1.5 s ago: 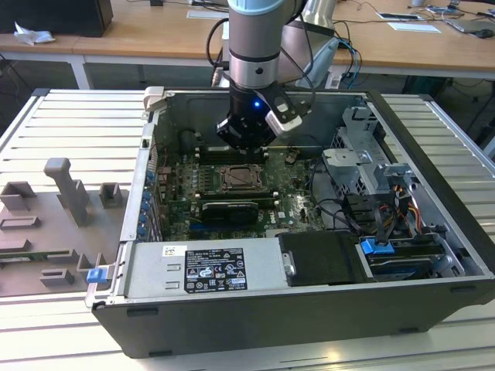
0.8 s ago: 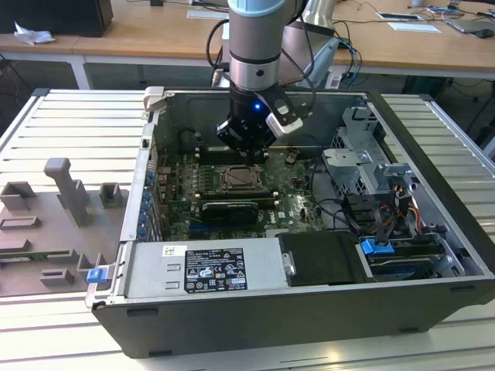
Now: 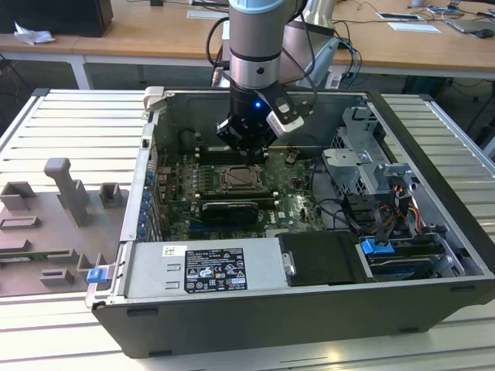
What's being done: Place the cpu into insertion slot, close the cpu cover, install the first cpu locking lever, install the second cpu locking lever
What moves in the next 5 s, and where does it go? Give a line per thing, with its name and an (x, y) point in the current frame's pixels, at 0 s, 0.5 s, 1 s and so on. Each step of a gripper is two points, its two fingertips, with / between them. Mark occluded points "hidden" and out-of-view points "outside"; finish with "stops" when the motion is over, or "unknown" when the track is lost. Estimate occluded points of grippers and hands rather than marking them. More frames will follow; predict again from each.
gripper: (250, 165)/(250, 165) (251, 166)/(250, 166) (251, 170)/(251, 170) (252, 169)/(251, 169) (252, 168)/(252, 169) (251, 171)/(251, 171) (252, 176)/(251, 176) (252, 179)/(252, 179) (252, 181)/(252, 181) (252, 184)/(252, 184) (244, 182)/(244, 182)

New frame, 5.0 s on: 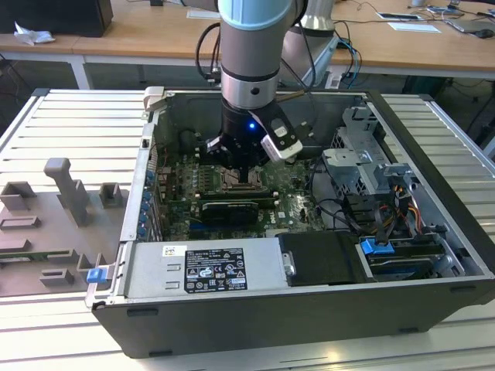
gripper: (244, 182)/(244, 182) (242, 182)/(241, 182) (240, 184)/(240, 184) (236, 185)/(236, 185) (230, 187)/(229, 187) (227, 192)/(227, 192) (226, 194)/(226, 194) (224, 193)/(224, 193) stops

